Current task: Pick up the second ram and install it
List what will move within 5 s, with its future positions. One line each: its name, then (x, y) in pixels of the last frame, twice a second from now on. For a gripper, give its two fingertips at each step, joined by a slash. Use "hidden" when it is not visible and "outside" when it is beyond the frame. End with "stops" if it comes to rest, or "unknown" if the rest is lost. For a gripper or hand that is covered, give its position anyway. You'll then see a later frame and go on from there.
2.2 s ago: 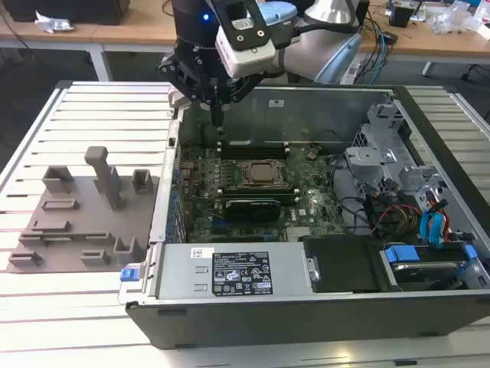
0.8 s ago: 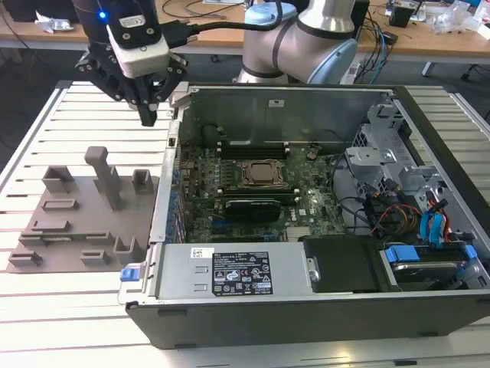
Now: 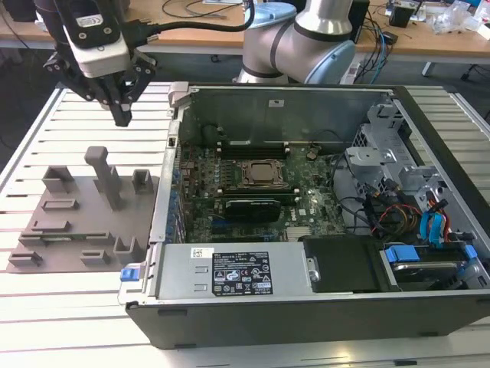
gripper: (127, 122)/(126, 122) (112, 123)/(112, 123) (95, 123)/(95, 123) (82, 123)/(81, 123) (70, 123)/(70, 123) (58, 124)/(58, 124) (45, 125)/(45, 125) (36, 136)/(36, 136) (32, 145)/(32, 145) (29, 152)/(29, 152) (26, 161)/(26, 161)

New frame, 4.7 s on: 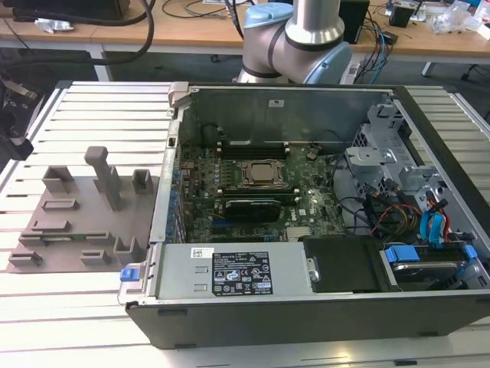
gripper: (28, 155)/(28, 155) (25, 165)/(25, 165) (24, 169)/(24, 169) (24, 169)/(24, 169) (25, 169)/(24, 169) (24, 169)/(24, 169) stops

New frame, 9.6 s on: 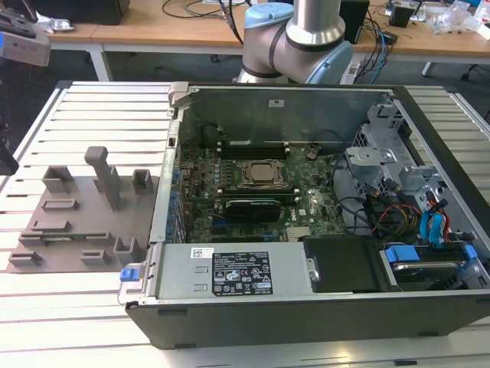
gripper: (14, 170)/(14, 170) (14, 170)/(14, 170) (13, 171)/(13, 171) (14, 171)/(14, 171) (16, 171)/(15, 172) (18, 172)/(17, 172) (20, 169)/(15, 176) (23, 167)/(14, 179) (28, 174)/(19, 186) (30, 178)/(22, 190) (33, 182)/(25, 194)

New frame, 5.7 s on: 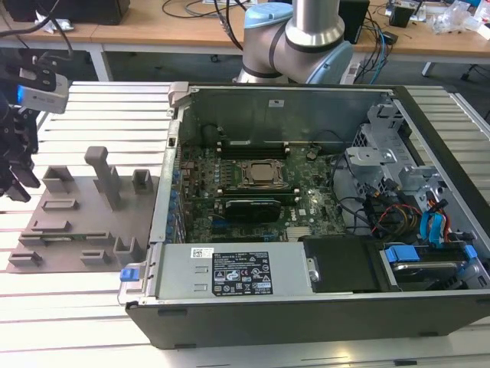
gripper: (36, 186)/(28, 197) (37, 188)/(29, 200) (39, 190)/(31, 202) (40, 192)/(32, 203) (41, 194)/(34, 205) (44, 197)/(36, 208) (45, 199)/(38, 211) (48, 203)/(41, 214) (51, 207)/(44, 218) (54, 210)/(48, 221) (54, 211)/(49, 223)

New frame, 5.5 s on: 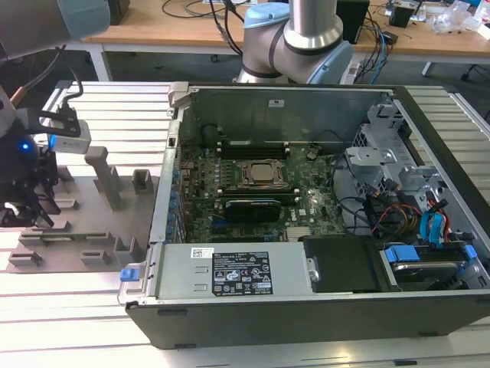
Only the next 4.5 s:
gripper: (55, 213)/(50, 224) (57, 215)/(51, 226) (59, 217)/(53, 228) (60, 219)/(54, 230) (62, 222)/(57, 233) (65, 228)/(61, 239) (71, 231)/(67, 242) (71, 234)/(69, 241) stops

